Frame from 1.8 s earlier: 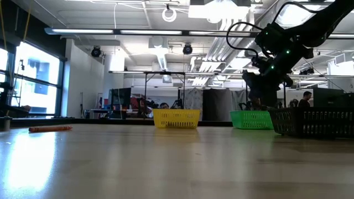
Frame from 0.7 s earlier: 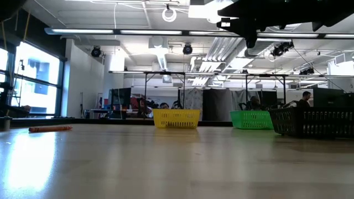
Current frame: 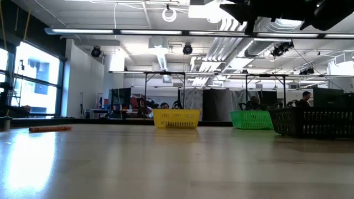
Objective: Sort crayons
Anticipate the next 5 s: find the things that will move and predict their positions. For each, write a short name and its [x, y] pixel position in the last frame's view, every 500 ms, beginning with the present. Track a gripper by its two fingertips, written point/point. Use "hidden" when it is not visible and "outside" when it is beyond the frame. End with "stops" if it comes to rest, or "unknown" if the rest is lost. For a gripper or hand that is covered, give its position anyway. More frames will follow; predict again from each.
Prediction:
robot's left gripper: outside outside outside outside outside outside [65, 80]/[65, 80] outside outside outside outside
robot's right gripper: outside/[220, 5] outside outside outside outside outside outside/[217, 7] [224, 1]/[222, 15] outside outside outside

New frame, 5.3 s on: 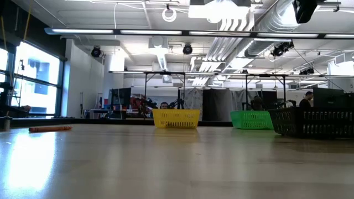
orange crayon: hidden hidden hidden [265, 32] [276, 76] [270, 88] [266, 97] [261, 105] hidden hidden hidden
robot's left gripper: outside outside outside [238, 12]/[250, 5] outside outside outside outside [193, 12]/[202, 5] [40, 45]/[40, 43] outside
robot's right gripper: outside outside outside [257, 16]/[257, 16] [281, 68]/[281, 68] [261, 88]/[261, 88] [254, 103]/[255, 103] [251, 104]/[253, 104] [242, 98]/[249, 101] [224, 31]/[225, 43] [225, 13]/[224, 26]

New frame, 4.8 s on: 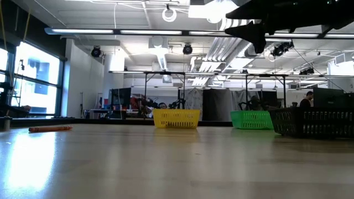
robot's right gripper: [225, 17]/[225, 31] [225, 3]/[225, 16] outside/[229, 4] stops

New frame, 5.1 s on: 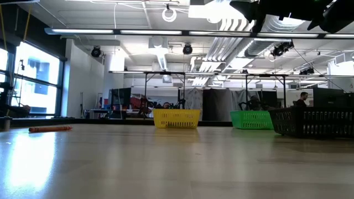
black crayon: hidden hidden hidden hidden hidden hidden [111, 41] [152, 10] [166, 1] hidden [163, 25]
robot's left gripper: outside outside outside outside outside outside [104, 63]/[104, 63] outside outside outside [158, 21]/[158, 21]
robot's right gripper: outside/[230, 2] outside/[230, 2] outside/[230, 2] outside/[230, 3] outside/[230, 3] outside/[225, 4] outside outside outside [246, 3]/[247, 19] [216, 44]/[220, 53]

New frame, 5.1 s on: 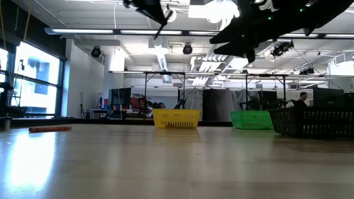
black crayon: [163, 25] [180, 37] [185, 84] [185, 99] hidden hidden hidden hidden hidden hidden hidden
orange crayon: [50, 129] [50, 129] [50, 129] [50, 129] [50, 129] [50, 129] [50, 129] [50, 129] [50, 129] [52, 129] [58, 129]
robot's left gripper: [165, 23]/[165, 23] [183, 27]/[183, 27] [187, 85]/[187, 85] [185, 98]/[186, 98] [181, 100]/[184, 100] [128, 47]/[130, 45] [74, 67]/[75, 70] [57, 111]/[58, 113] [58, 124]/[59, 126] [54, 122]/[55, 125] [61, 115]/[63, 117]
robot's right gripper: [210, 42]/[213, 51] [198, 29]/[201, 39] [199, 29]/[201, 38] [202, 37]/[204, 45] [204, 41]/[207, 50] [211, 55]/[215, 62] [209, 55]/[213, 61] stops

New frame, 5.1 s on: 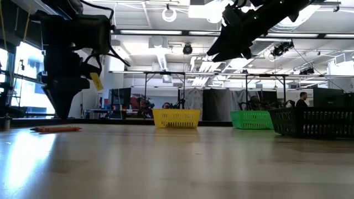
dark gray crayon: [50, 128] [48, 128] [39, 128] [49, 120] [94, 79] [140, 39] [178, 7] [184, 4] [189, 1] stops
robot's left gripper: [64, 116]/[66, 118] [59, 120]/[61, 122] [46, 130]/[48, 132] [50, 126]/[50, 126] [124, 65]/[124, 65] [163, 6]/[163, 6] [183, 5]/[183, 5] outside outside stops
robot's right gripper: [208, 55]/[213, 61] [209, 57]/[214, 62] [209, 56]/[213, 61] [209, 56]/[214, 62] [211, 55]/[216, 62] [207, 35]/[212, 44] outside outside outside outside outside

